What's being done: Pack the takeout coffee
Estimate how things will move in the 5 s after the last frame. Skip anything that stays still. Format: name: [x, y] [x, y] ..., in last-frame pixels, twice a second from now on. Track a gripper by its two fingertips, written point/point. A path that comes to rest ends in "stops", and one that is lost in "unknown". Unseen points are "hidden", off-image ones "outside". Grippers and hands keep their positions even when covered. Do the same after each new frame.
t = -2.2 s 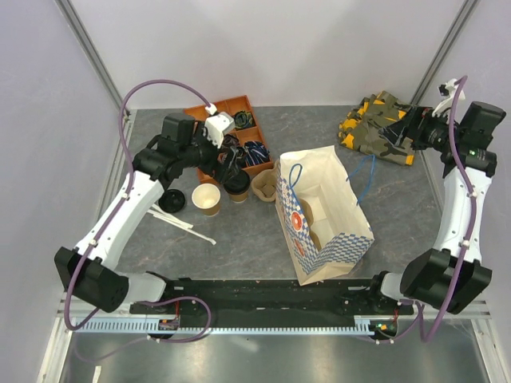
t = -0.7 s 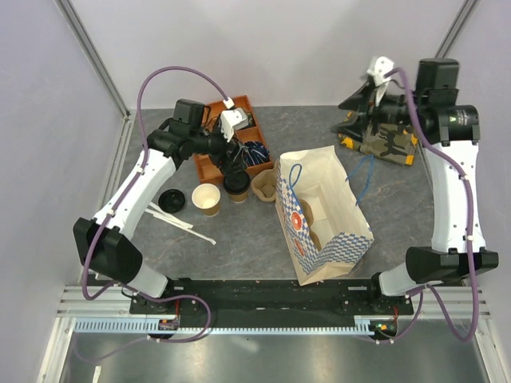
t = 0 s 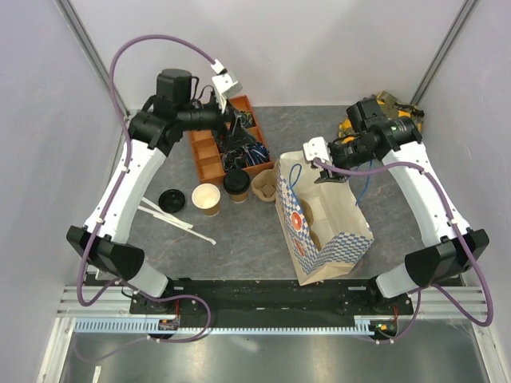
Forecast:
robot's left gripper: [246, 120]/[257, 140] [261, 144]/[272, 156] [260, 165]/[268, 178] [273, 154]/[275, 169] [290, 167]/[294, 172] [289, 174]/[289, 174] [273, 177]/[273, 177] [268, 177]/[268, 177] [267, 181]/[267, 181] [263, 186]/[263, 186] [261, 190]/[261, 190]
robot's right gripper: [315, 182]/[311, 168] [317, 202]/[311, 190] [318, 201]/[312, 190] [318, 203]/[313, 192] [318, 204]/[312, 194] [318, 207]/[312, 195] [319, 218]/[311, 205] [312, 220]/[305, 210] [313, 222]/[303, 205] [305, 217]/[299, 199] [310, 222]/[304, 204]

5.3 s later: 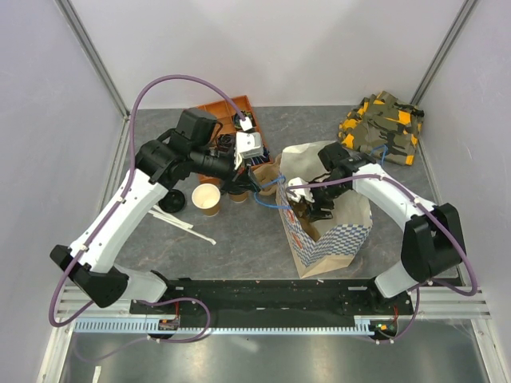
robot's left gripper: [261, 189]/[261, 189] [258, 197]/[258, 197] stops
robot's right gripper: [309, 221]/[304, 203] [308, 224]/[302, 206] [306, 216]/[306, 213] [306, 213]/[304, 203] [302, 215]/[298, 198] [299, 217]/[297, 211] [303, 209]/[303, 209] [309, 215]/[309, 213] [305, 211]/[302, 196] [298, 213]/[293, 194] [298, 218]/[294, 206]

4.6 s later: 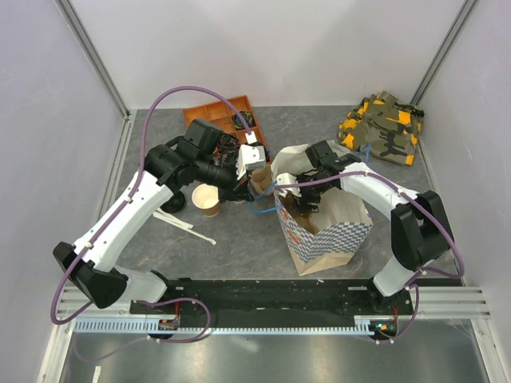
checkered paper bag: [321, 207] [322, 207] [321, 206] [321, 206] [322, 206] [324, 205] [327, 199] stops
robot's left gripper: [255, 199]/[255, 199] [255, 199]/[255, 199] [255, 199]/[255, 199] [255, 199]/[255, 199] [256, 198]/[256, 198] [259, 195]/[259, 195] [263, 183]/[265, 203] [259, 176]/[262, 201] [250, 168]/[256, 193] [227, 150]/[241, 170] [223, 163]/[242, 181]
robot's right gripper: [297, 213]/[293, 195] [298, 216]/[294, 208] [304, 210]/[304, 210] [305, 206]/[305, 206] [304, 205]/[301, 195] [298, 193]/[296, 175] [290, 177]/[291, 149] [293, 179]/[294, 149] [297, 181]/[298, 150] [303, 144]/[314, 111] [322, 98]/[350, 72]

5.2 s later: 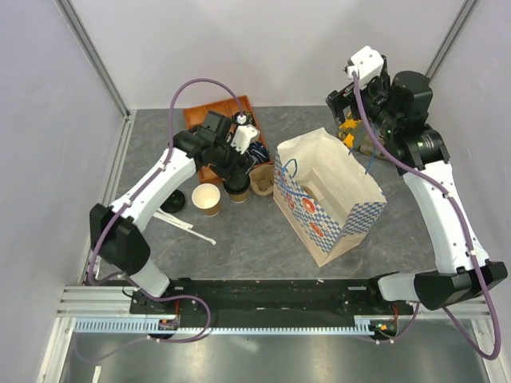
coffee cup with black lid: [237, 186] [237, 186] [237, 186] [237, 186] [237, 186] [236, 187] [238, 172] [240, 158] [242, 143] [264, 134] [285, 132]
robot's left gripper: [225, 166]/[243, 183] [226, 165]/[245, 182] [231, 165]/[249, 181] [230, 169]/[249, 183] [230, 171]/[249, 185] [230, 173]/[249, 187] [234, 176]/[250, 190] [232, 175]/[249, 190] [231, 127]/[251, 143] [252, 98]/[271, 120] [273, 116]/[287, 141]
robot's right gripper: [329, 99]/[357, 77] [345, 120]/[371, 104] [352, 127]/[380, 114] [352, 126]/[380, 115] [352, 126]/[380, 115] [352, 127]/[380, 115] [352, 127]/[380, 115] [353, 127]/[381, 115] [351, 139]/[377, 127] [348, 158]/[361, 151] [343, 169]/[343, 169]

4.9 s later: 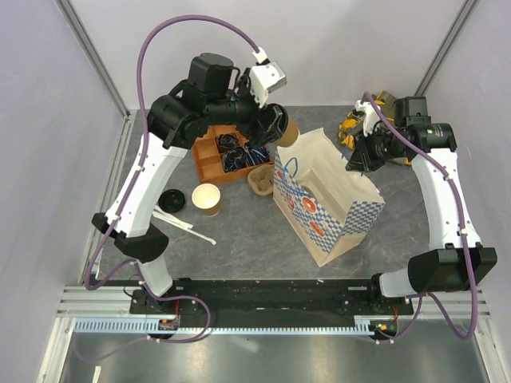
checkered paper bag: [326, 197] [314, 206] [309, 206] [306, 207] [303, 205] [302, 201] [301, 201] [294, 204] stops
coffee cup with black lid: [280, 128] [291, 144] [285, 162] [285, 172] [286, 174] [285, 176] [281, 181] [274, 198] [272, 204] [275, 207] [276, 209]
brown pulp cup carrier: [309, 211] [303, 217] [303, 218] [303, 218] [299, 216] [298, 216] [294, 216] [290, 219] stops
tan pulp cup carrier: [271, 176] [270, 176] [270, 176] [270, 176] hidden hidden hidden [284, 165] stops
robot's left gripper: [267, 110]/[282, 134] [280, 122]/[292, 148] [277, 144]/[285, 169] [279, 157]/[284, 183] [281, 154]/[285, 182] [281, 157]/[285, 185] [279, 163]/[281, 191] [273, 178]/[273, 205] [275, 184]/[272, 211] [278, 189]/[274, 214] [278, 192]/[272, 217]
robot's right gripper: [347, 167]/[348, 167] [334, 173]/[334, 173] [325, 165]/[325, 165] [319, 163]/[319, 163] [312, 168]/[312, 168] [309, 161]/[309, 161] [303, 165]/[303, 165] [300, 167]/[300, 167] [297, 167]/[297, 167] stops

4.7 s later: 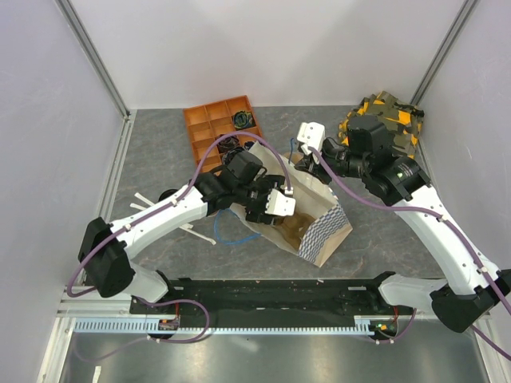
checkered paper bag: [291, 205] [293, 207] [295, 207] [298, 205] [303, 204] [307, 202] [310, 201] stops
coffee cup with black lid: [275, 208] [276, 209] [281, 211] [285, 212] [289, 212] [292, 211] [294, 209] [295, 208] stops
brown pulp cup carrier: [289, 221] [291, 222] [294, 222] [296, 223] [299, 223] [302, 222] [304, 221] [305, 220] stops
robot's left gripper: [278, 191]/[273, 216] [278, 190]/[273, 215] [281, 192]/[276, 217] [286, 193]/[279, 216] [291, 192]/[283, 215] [293, 192]/[285, 215] [297, 190]/[288, 212] [297, 189]/[288, 211] [297, 187]/[288, 210] stops
robot's right gripper: [295, 166]/[295, 166] [296, 172]/[296, 172] [296, 172]/[296, 172] [300, 171]/[300, 171] [307, 169]/[307, 169] [310, 169]/[310, 169] [316, 167]/[316, 167] [317, 165]/[317, 165] stops

